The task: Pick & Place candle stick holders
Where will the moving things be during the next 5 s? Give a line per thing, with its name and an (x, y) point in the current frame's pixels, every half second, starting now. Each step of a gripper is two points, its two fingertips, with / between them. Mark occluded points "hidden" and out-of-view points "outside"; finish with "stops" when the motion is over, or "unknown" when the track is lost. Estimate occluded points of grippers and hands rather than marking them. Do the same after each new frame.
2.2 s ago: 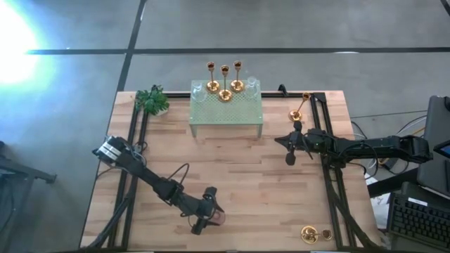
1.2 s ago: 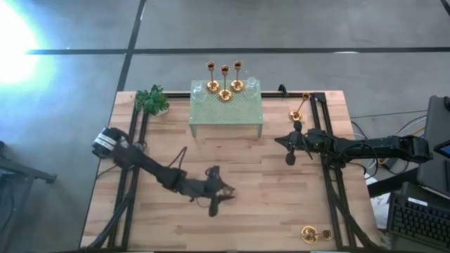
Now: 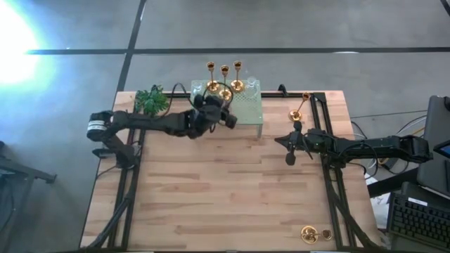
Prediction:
robot's left gripper: (224, 99)/(228, 102) (224, 99)/(229, 101) (226, 99)/(230, 101) (225, 101)/(229, 103) (226, 102)/(230, 104) (224, 102)/(232, 106) (223, 101)/(232, 106) (221, 101)/(230, 106) (222, 107)/(230, 113) (214, 121)/(222, 129) (218, 158)/(219, 169)

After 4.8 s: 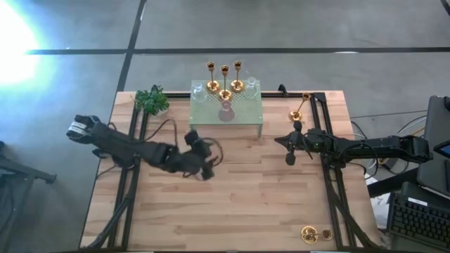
robot's left gripper: (214, 140)/(219, 151) (202, 154)/(202, 165) (189, 147)/(190, 157) (189, 151)/(190, 161) stops
robot's right gripper: (274, 139)/(274, 139) (274, 140)/(274, 139) (274, 140)/(274, 139) (274, 139)/(274, 139) (274, 135)/(274, 135) (293, 128)/(295, 126) (300, 117)/(309, 115) (301, 112)/(310, 111) (299, 110)/(307, 109) (298, 105)/(306, 106) (297, 102)/(299, 102)

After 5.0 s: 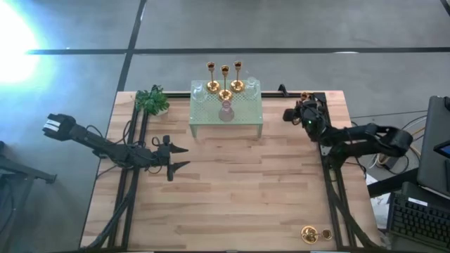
gold candlestick holder: (299, 107) (300, 104) (302, 100) (283, 104) (262, 104) (253, 101) stops
robot's right gripper: (297, 102)/(299, 102) (296, 100)/(296, 100) (298, 95)/(298, 95) (279, 100)/(279, 99) (257, 100)/(257, 100) (248, 96)/(248, 96) (247, 96)/(247, 96) (245, 96)/(245, 96) (245, 96)/(245, 96) (245, 96)/(245, 96) (244, 96)/(246, 92)

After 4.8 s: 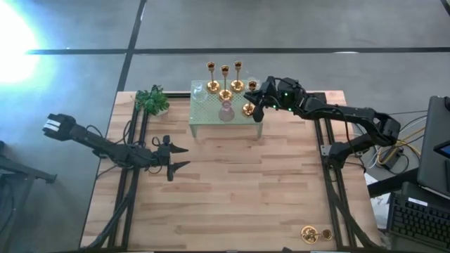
robot's right gripper: (245, 95)/(245, 94) (243, 99)/(248, 90) (261, 102)/(268, 89) (296, 115)/(299, 104) (284, 149)/(278, 139) (291, 196)/(280, 190) (299, 203)/(292, 197) (318, 207)/(315, 203) (332, 213)/(330, 211) (337, 221)/(330, 217) (333, 226)/(321, 218)

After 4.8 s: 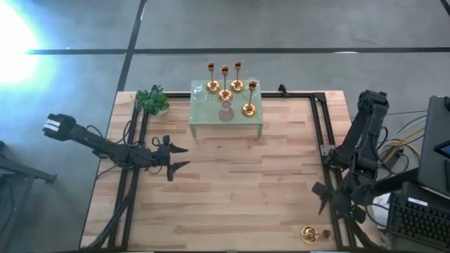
gold candlestick holder: (315, 235) (315, 235) (315, 235) (315, 235) (315, 235) (315, 235) (315, 235) (315, 235) (317, 234) (298, 220) (268, 196)
robot's right gripper: (331, 223)/(320, 215) (334, 231)/(322, 224) (338, 233)/(325, 229) (329, 230)/(319, 227) (328, 232)/(318, 229) (325, 233)/(315, 230) (326, 237)/(318, 236) (323, 241)/(316, 240) (321, 241)/(321, 240) (306, 228)/(306, 227) (267, 190)/(267, 190)

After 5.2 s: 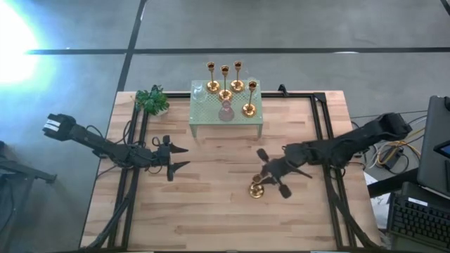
gold candlestick holder: (257, 186) (245, 180) (233, 174) (227, 158) (216, 157) (211, 156) (212, 156) (212, 156) (208, 154) (204, 152) (201, 151)
robot's left gripper: (189, 151)/(190, 161) (189, 151)/(190, 161) (189, 151)/(190, 161) (192, 147)/(193, 158) (197, 147)/(198, 158) (211, 155)/(211, 167) (219, 152)/(219, 162) (217, 155)/(217, 155) (217, 154)/(217, 154) (213, 151)/(213, 151) (202, 145)/(202, 145)
robot's right gripper: (254, 185)/(254, 185) (239, 182)/(239, 182) (230, 171)/(230, 171) (224, 154)/(224, 154) (209, 155)/(209, 155) (206, 151)/(206, 151) (208, 152)/(208, 152) (208, 152)/(208, 152) (210, 154)/(209, 151) (246, 156)/(245, 149) (275, 154)/(275, 154)

